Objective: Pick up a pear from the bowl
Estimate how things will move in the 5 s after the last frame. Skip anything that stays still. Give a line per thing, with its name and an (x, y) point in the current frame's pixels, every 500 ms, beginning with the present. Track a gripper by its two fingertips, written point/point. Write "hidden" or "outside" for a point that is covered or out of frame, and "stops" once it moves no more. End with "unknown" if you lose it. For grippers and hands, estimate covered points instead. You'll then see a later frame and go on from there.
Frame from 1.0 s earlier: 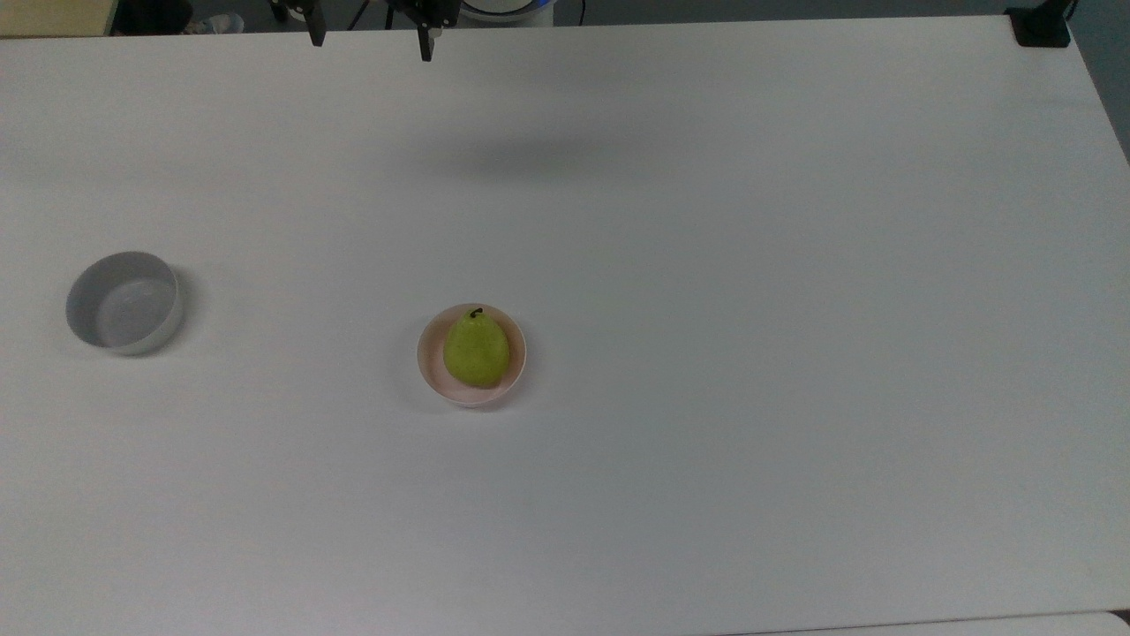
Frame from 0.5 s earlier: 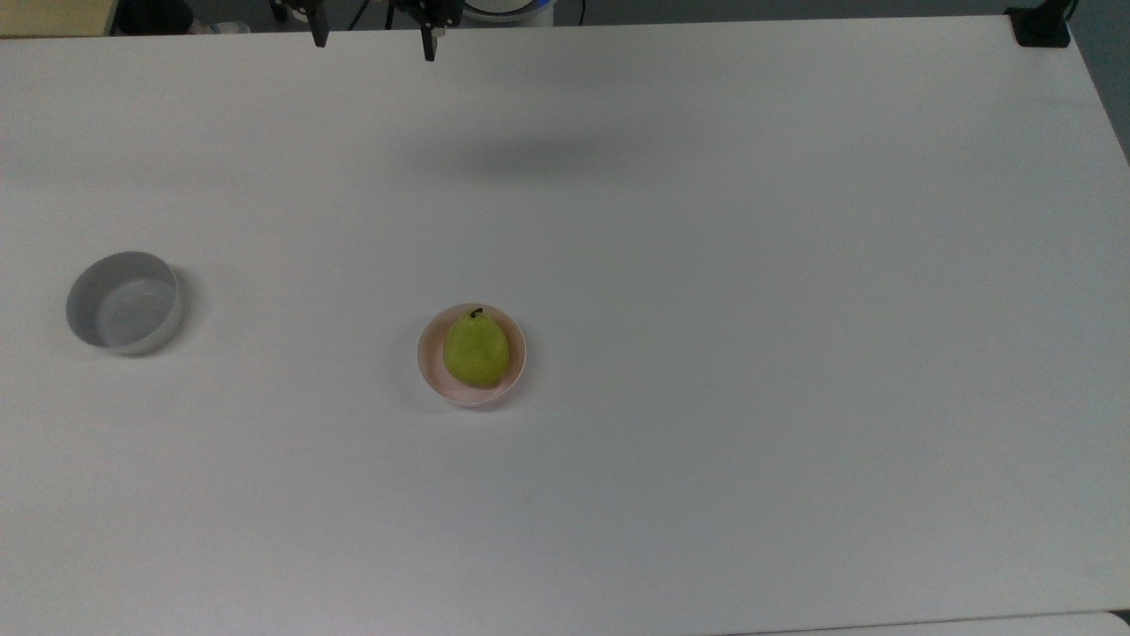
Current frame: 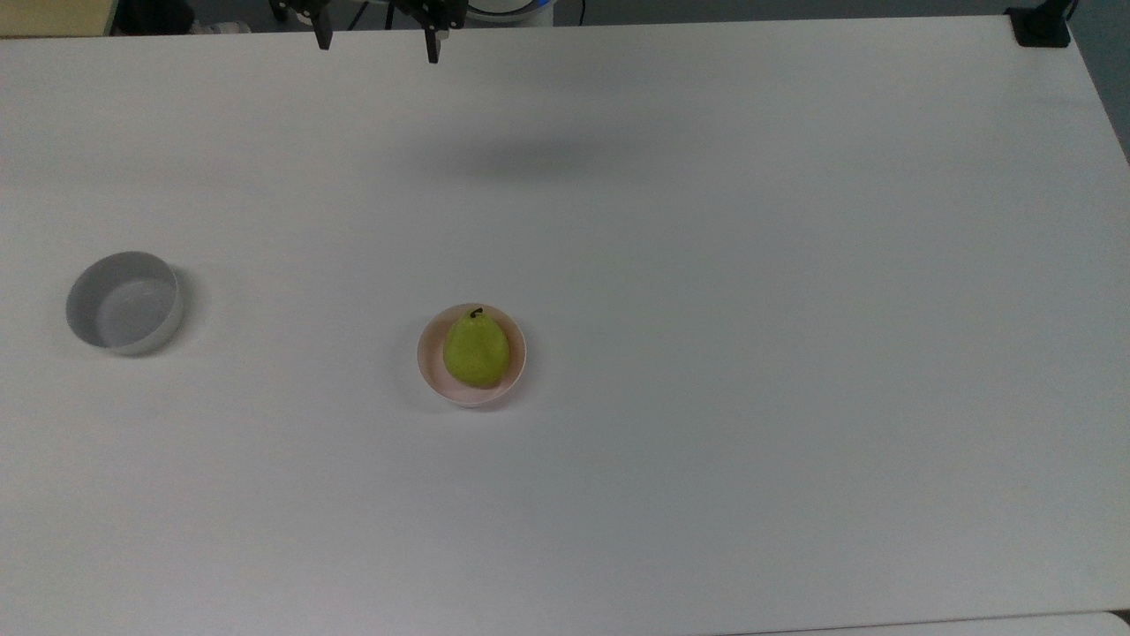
green pear: (477, 348) (477, 348) (477, 348) (477, 348) (477, 348) (477, 348) (478, 350) (480, 354) (478, 354) (465, 337) (350, 331)
gripper: (333, 45)/(430, 57) (336, 65)/(434, 72) (356, 135)/(452, 138) (395, 213)/(487, 212) (441, 300)/(527, 295) (448, 331)/(519, 327) (453, 342)/(511, 338) (451, 350)/(505, 346) (451, 350)/(503, 347) (441, 332)/(496, 330) (323, 322)/(380, 324)

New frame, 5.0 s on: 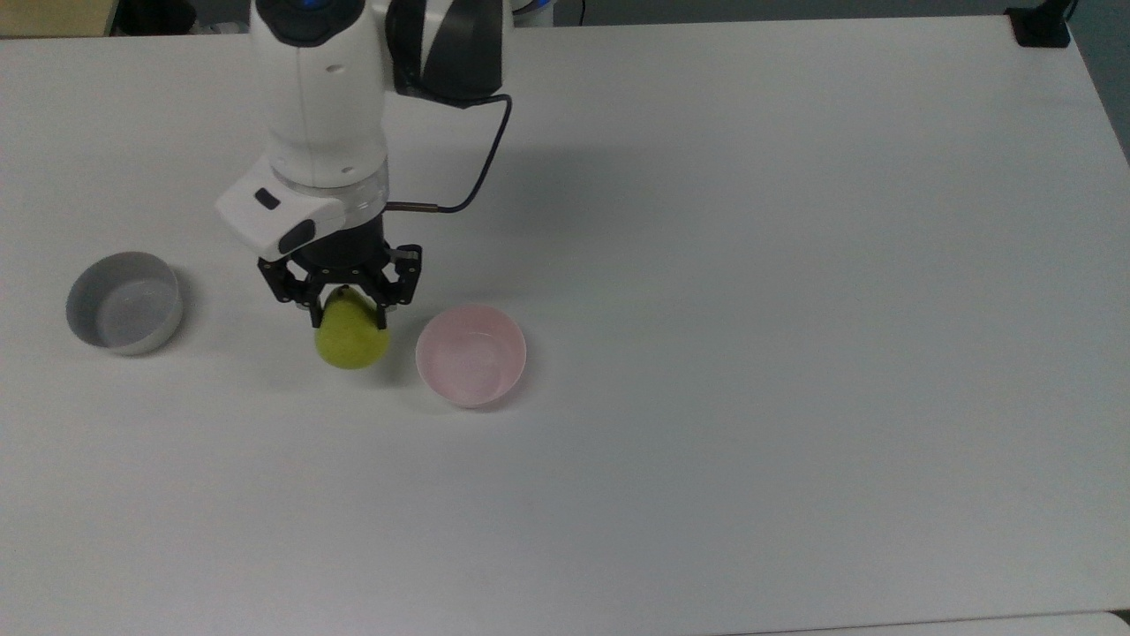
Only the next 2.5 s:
green pear: (351, 330) (315, 350) (311, 371) stops
gripper: (325, 322)/(382, 324) (281, 353)/(336, 353) (270, 362)/(344, 363) (255, 331)/(346, 333) (367, 191)/(464, 196) (429, 77)/(528, 85)

